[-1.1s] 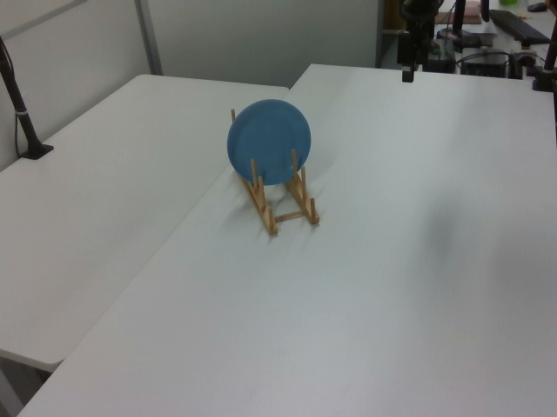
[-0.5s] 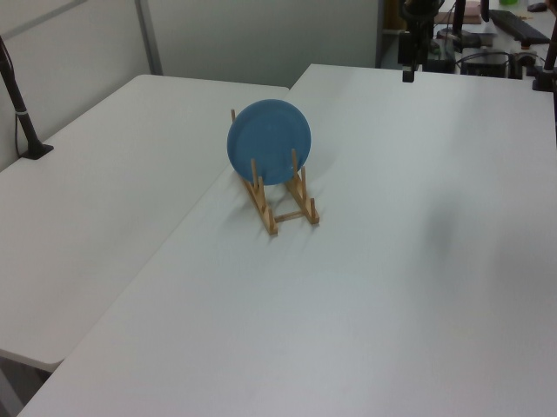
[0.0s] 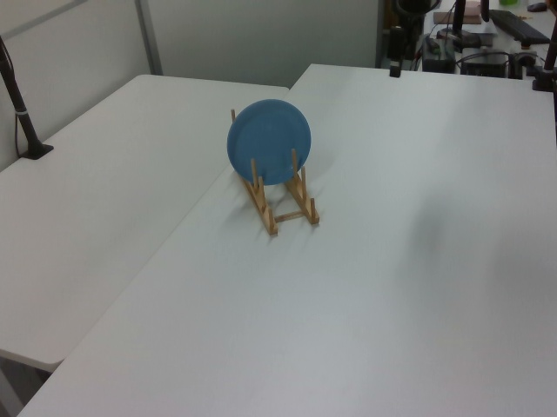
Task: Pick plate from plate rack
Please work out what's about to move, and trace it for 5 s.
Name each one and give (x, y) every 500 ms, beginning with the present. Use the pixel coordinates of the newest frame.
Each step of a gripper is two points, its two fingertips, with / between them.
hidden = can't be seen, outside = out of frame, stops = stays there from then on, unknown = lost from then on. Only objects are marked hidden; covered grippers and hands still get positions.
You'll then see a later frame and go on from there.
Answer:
blue plate: (269, 142) (269, 142) (269, 142) (269, 142) (269, 141) (267, 136) (264, 112) (270, 103) (306, 126) (391, 162) (425, 189)
gripper: (408, 61)/(395, 77) (357, 62)/(346, 84) (316, 82)/(304, 105) (303, 102)/(295, 117) (297, 107)/(293, 115) (293, 106)/(292, 108) (291, 84)/(290, 86) (302, 61)/(300, 62) (329, 99)/(328, 101) (391, 131)/(391, 132) (411, 161)/(412, 162)

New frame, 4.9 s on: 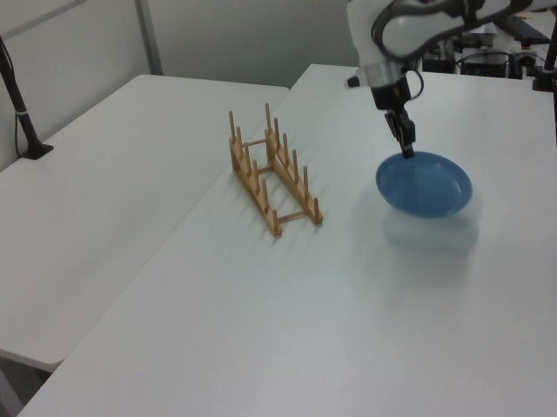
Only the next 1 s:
blue plate: (424, 184) (430, 210) (431, 213)
gripper: (408, 155)/(409, 156) (411, 182)/(413, 183) (403, 166)/(410, 178)

